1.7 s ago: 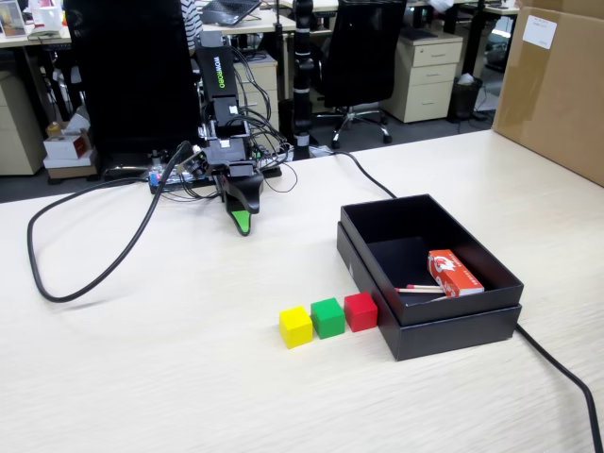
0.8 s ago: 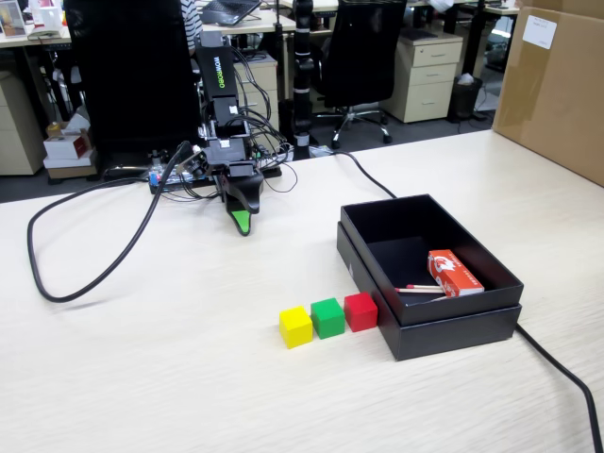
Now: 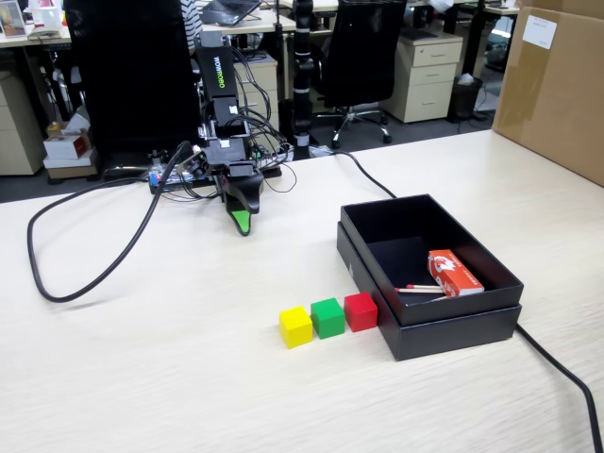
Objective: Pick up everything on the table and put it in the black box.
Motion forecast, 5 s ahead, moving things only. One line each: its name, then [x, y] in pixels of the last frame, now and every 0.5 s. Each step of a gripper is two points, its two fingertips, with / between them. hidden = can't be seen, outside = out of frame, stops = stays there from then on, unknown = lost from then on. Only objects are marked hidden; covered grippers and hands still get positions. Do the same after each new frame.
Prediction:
yellow cube: [295, 327] [295, 327] [295, 327] [295, 327] [295, 327] [295, 327] [295, 327] [295, 327] [290, 321] [352, 242] [391, 220]
black robot gripper: [244, 234]/[254, 212] [244, 233]/[253, 215] [243, 232]/[253, 217] [243, 230]/[252, 220] [251, 216]/[263, 217] [274, 268]/[292, 278] [285, 298]/[304, 315] [292, 319]/[311, 343] [288, 318]/[295, 337] [346, 242]/[366, 254] [382, 220]/[407, 229]

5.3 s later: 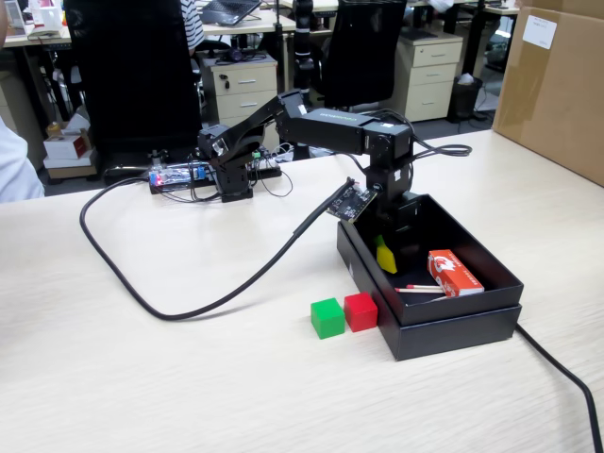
green cube: [327, 318] [327, 318] [327, 318] [327, 318] [328, 308] [333, 261] [388, 187] [383, 244] [384, 274] stops
black robot gripper: [384, 257]/[406, 266] [380, 226]/[420, 234] [341, 218]/[368, 215] [315, 284]/[333, 302] [324, 304]/[338, 323] [327, 261]/[339, 275] [377, 193]/[400, 197] [376, 245]/[394, 258] [377, 252]/[404, 266] [353, 226]/[378, 228] [335, 248]/[360, 256]

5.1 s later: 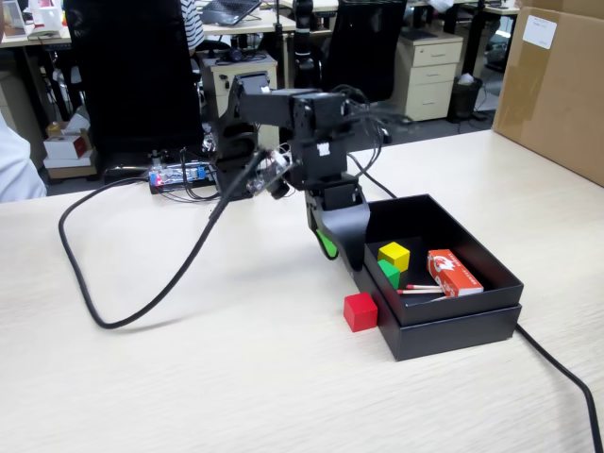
red cube: [361, 311] [361, 311] [358, 307] [379, 221] [401, 197] [409, 238] [411, 247] stops
black robot gripper: [332, 259]/[357, 270] [340, 297]/[368, 318] [347, 310]/[361, 324] [367, 227]/[385, 234] [388, 202]/[413, 207] [397, 236]/[428, 245] [388, 212]/[429, 214] [339, 178]/[372, 165] [246, 195]/[255, 190] [243, 218]/[252, 212] [246, 234]/[254, 214]

